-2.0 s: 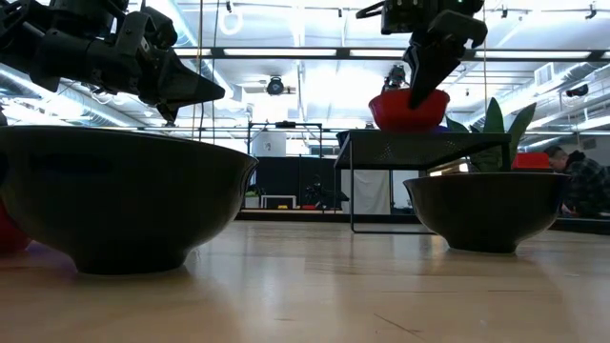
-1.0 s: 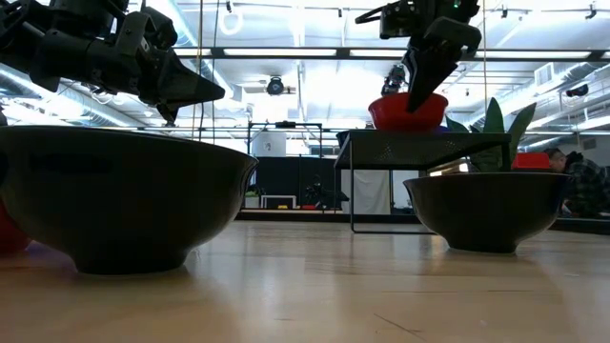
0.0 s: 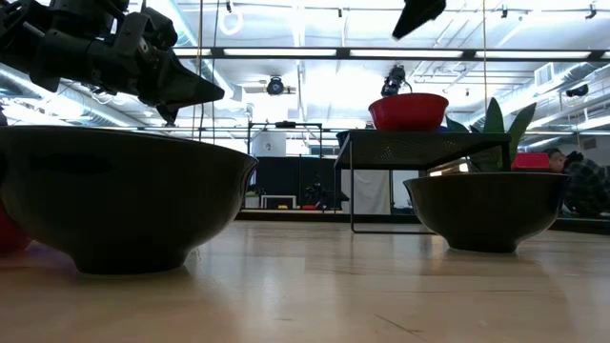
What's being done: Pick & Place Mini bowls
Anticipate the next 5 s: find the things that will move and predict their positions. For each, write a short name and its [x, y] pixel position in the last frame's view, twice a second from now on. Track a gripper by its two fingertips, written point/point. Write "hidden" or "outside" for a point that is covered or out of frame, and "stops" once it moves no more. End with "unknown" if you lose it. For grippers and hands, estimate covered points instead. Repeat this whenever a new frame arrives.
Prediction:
purple bowl: hidden hidden hidden hidden hidden hidden [559, 50] [485, 74] [412, 97] [415, 106] [423, 125]
robot's left gripper: [223, 97]/[223, 96] [223, 97]/[223, 96] [227, 89]/[227, 88] [230, 86]/[230, 86] [229, 85]/[229, 85] [228, 89]/[228, 89] [227, 92]/[227, 91] stops
robot's right gripper: [402, 27]/[397, 38] outside outside outside outside outside outside [412, 32]/[412, 32] [419, 88]/[419, 88] [426, 101]/[426, 101] [430, 115]/[430, 115]

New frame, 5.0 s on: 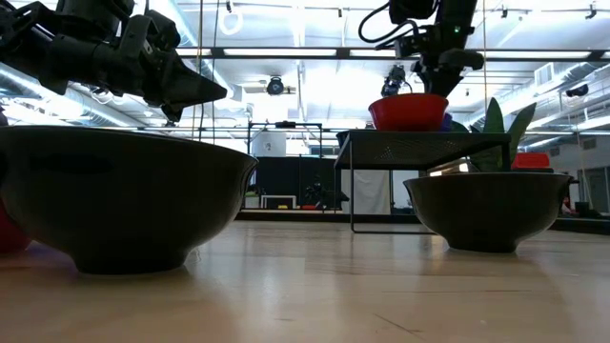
robot's left gripper: [226, 96]/[226, 96] [226, 96]/[226, 96] [226, 96]/[226, 96] [226, 96]/[226, 96] [222, 75]/[222, 74] [236, 34]/[236, 33] [202, 46]/[201, 46] outside outside outside outside
robot's right gripper: [430, 115]/[430, 115] [425, 115]/[424, 114] [427, 116]/[425, 115] [410, 88]/[409, 89] [451, 43]/[445, 48] [515, 41]/[511, 43] [485, 54]/[483, 55] [433, 86]/[431, 86] [404, 104]/[403, 103] [402, 108]/[401, 107] [402, 109]/[401, 109]

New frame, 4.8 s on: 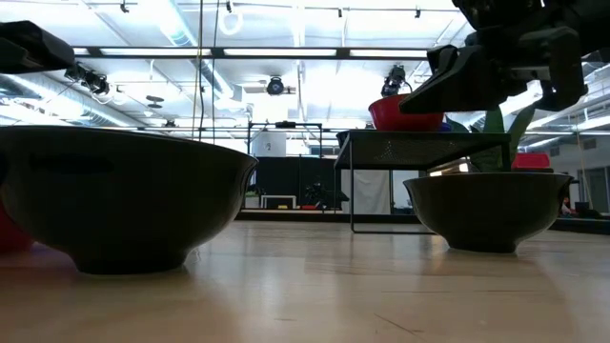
red bowl: [2, 212] [2, 212] [2, 212] [3, 211] [4, 204] [101, 84] [219, 41] [365, 25] [394, 56] [403, 83] [403, 85]
robot's left gripper: outside outside outside outside outside [22, 48]/[20, 47] [207, 39]/[206, 38] [343, 18]/[342, 18] [363, 71]/[362, 71] [372, 92]/[370, 94] [370, 95]/[368, 97]
robot's right gripper: [402, 109]/[401, 109] [403, 111]/[402, 110] [404, 113]/[403, 112] [404, 113]/[403, 112] [404, 113]/[403, 112] [407, 117]/[406, 117] [481, 84]/[479, 84] [508, 108]/[506, 109] [512, 135]/[511, 136] stops

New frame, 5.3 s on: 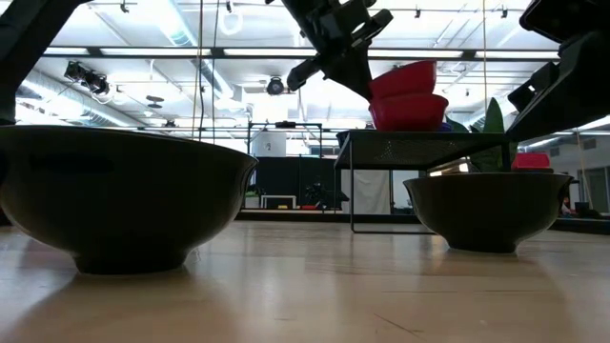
red bowl: [403, 85] [405, 91] [407, 96] [409, 102] stops
robot's left gripper: [371, 95]/[369, 96] [378, 89]/[370, 95] [381, 85]/[372, 91] [377, 88]/[374, 90] [351, 65]/[348, 66] [257, 61]/[256, 61] [175, 106]/[175, 106] [40, 132]/[34, 128] [69, 161]/[45, 163] [75, 189]/[63, 194] [94, 194]/[93, 195]
robot's right gripper: [513, 135]/[512, 136] [513, 136]/[512, 136] [514, 137]/[512, 138] [514, 138]/[513, 139] [515, 141]/[514, 142] [513, 136]/[511, 137] [485, 128]/[484, 129] [435, 112]/[434, 112] [416, 126]/[415, 125] [418, 127]/[417, 127] [420, 130]/[419, 130]

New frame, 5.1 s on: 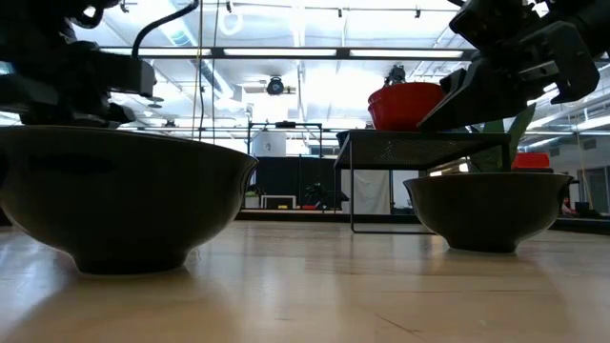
purple bowl: hidden [208, 125] [292, 78] [309, 87] [327, 93] [349, 92] [377, 87] [405, 82] [419, 100] [423, 119] [424, 126]
robot's left gripper: [98, 194]/[97, 194] [184, 106]/[184, 106] [246, 54]/[245, 54] [265, 72]/[265, 72] [281, 69]/[280, 69] [304, 58]/[297, 58] [262, 96]/[248, 98] [294, 116]/[288, 118] [301, 142]/[295, 147] stops
robot's right gripper: [420, 130]/[419, 130] [410, 101]/[409, 102] outside [372, 22]/[346, 39] [374, 48]/[361, 55] [387, 70]/[386, 70] [414, 10]/[414, 10] [413, 38]/[413, 38] [413, 95]/[413, 95] [417, 113]/[417, 113] [416, 111]/[416, 112]

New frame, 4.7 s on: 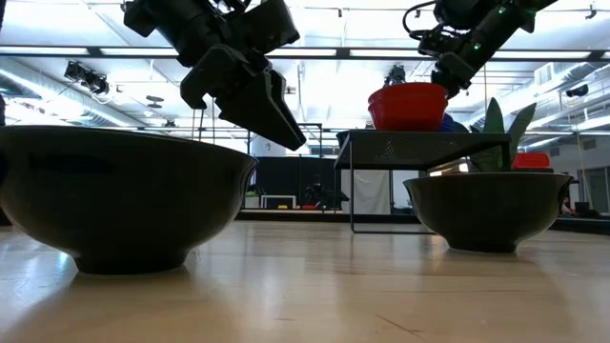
black bowl: [487, 211] [487, 211] [487, 211] [487, 211] [487, 211] [488, 209] [492, 203] [457, 63] [368, 2] [375, 31] [372, 77]
robot's left gripper: [301, 142]/[295, 147] [301, 142]/[295, 146] [303, 142]/[297, 146] [308, 141]/[303, 145] [314, 135]/[308, 138] [313, 145]/[306, 147] [314, 143]/[308, 145] [298, 160]/[289, 161] [275, 182]/[268, 187] [272, 183]/[266, 187] [270, 185]/[266, 188]
robot's right gripper: [417, 114]/[417, 114] [416, 101]/[417, 102] outside/[422, 1] outside [562, 131]/[525, 141] [550, 187]/[515, 185] [554, 187]/[550, 186] [520, 33]/[518, 33] outside [375, 18]/[375, 18] [363, 73]/[363, 73]

